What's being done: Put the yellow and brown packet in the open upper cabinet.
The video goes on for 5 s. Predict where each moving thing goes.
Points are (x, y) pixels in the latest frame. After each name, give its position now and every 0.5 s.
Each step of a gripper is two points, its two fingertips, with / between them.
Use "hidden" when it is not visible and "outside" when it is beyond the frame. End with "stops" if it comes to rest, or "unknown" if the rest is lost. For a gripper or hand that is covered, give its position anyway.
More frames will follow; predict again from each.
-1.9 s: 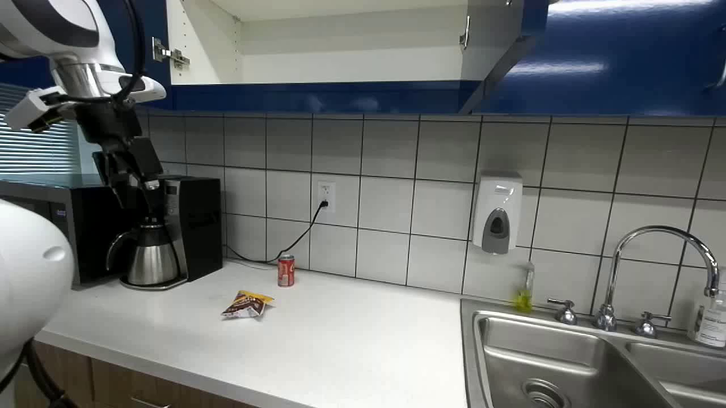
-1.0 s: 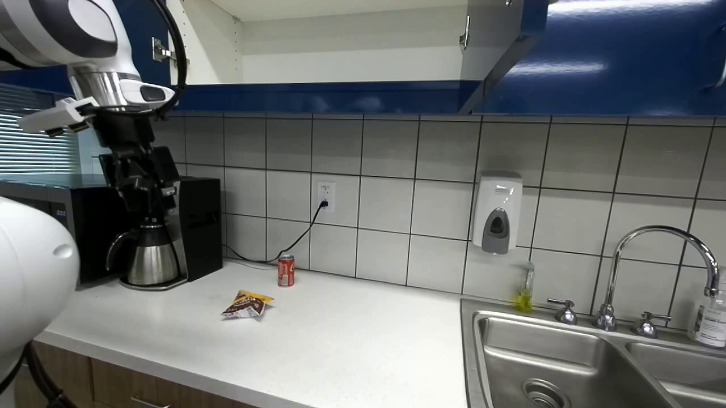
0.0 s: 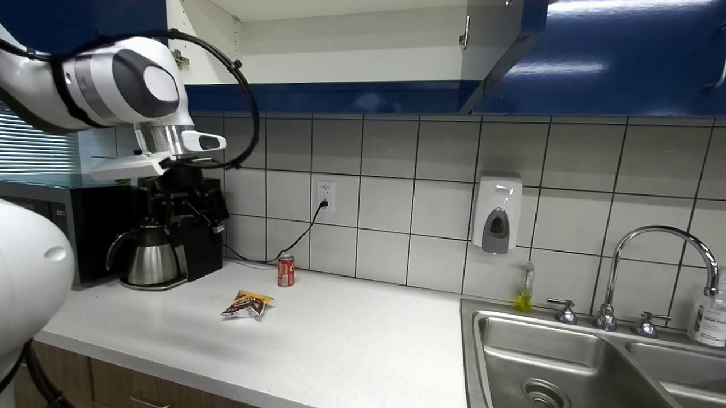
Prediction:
gripper: (218, 244)/(181, 245) (246, 267)/(211, 268) (261, 279)/(228, 281) (262, 280)/(229, 282) (264, 283)/(232, 285) (265, 285)/(233, 287) (263, 293)/(232, 294) (264, 294)/(233, 295) (261, 301)/(232, 301) (253, 305)/(241, 306) (249, 303)/(249, 303)

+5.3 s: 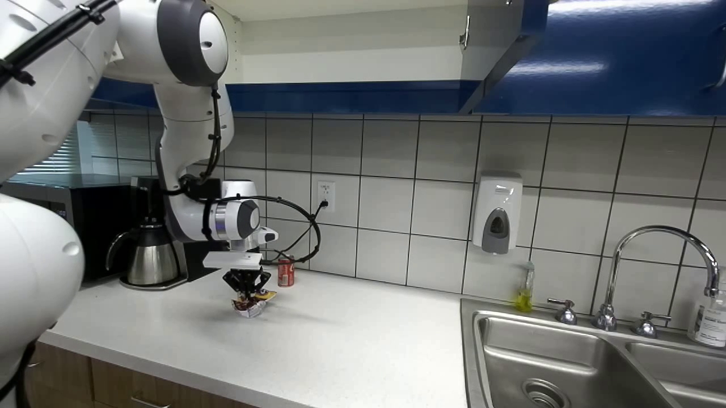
yellow and brown snack packet: (252, 304) (257, 299) (262, 282) (259, 274) (243, 273) (222, 270) (211, 266) (208, 261) (207, 252) (204, 237) (201, 213)
gripper: (250, 303)/(249, 303) (254, 298)/(253, 298) (259, 281)/(258, 281) (257, 273)/(257, 273) (242, 273)/(241, 273) (217, 270)/(216, 270) (206, 264)/(206, 264) (204, 259)/(204, 259) (203, 251)/(202, 251) (201, 235)/(200, 235) (195, 211)/(194, 211)

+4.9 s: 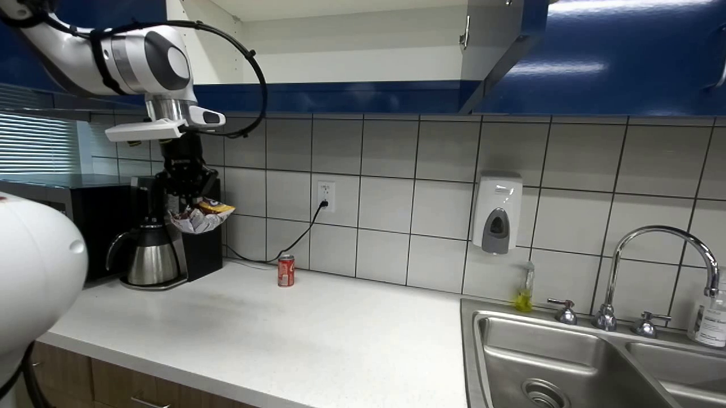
yellow and brown snack packet: (201, 216) (201, 192) (201, 168) (202, 145) (205, 121) (207, 98) (212, 78) (222, 65) (233, 60) (247, 58) (263, 59)
gripper: (196, 214)/(195, 214) (191, 189)/(190, 189) (196, 164)/(195, 164) (196, 144)/(195, 144) (200, 119)/(199, 119) (202, 95)/(201, 95) (206, 72)/(206, 72) (217, 60)/(216, 61) (229, 57)/(229, 57) (243, 56)/(243, 56) (260, 58)/(259, 58)

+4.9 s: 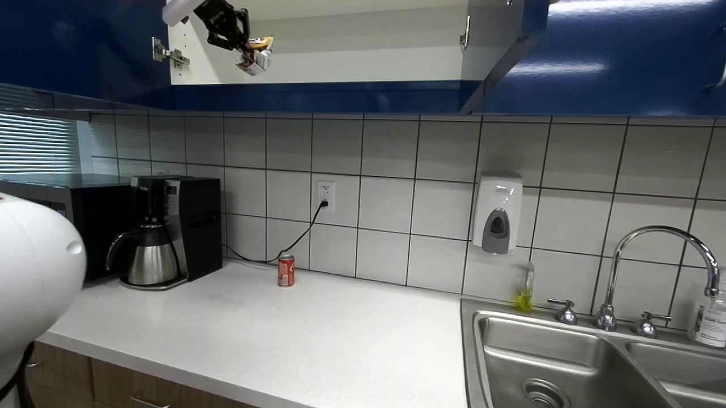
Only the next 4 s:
yellow and brown snack packet: (256, 57) (280, 64) (298, 70) (301, 74) stops
gripper: (254, 56)/(253, 57) (279, 67)/(279, 67) (295, 77)/(294, 78) (303, 73)/(288, 84) (302, 58)/(279, 76) (290, 48)/(267, 68) (260, 48)/(238, 69) (236, 89)/(211, 108) (222, 154)/(193, 166)

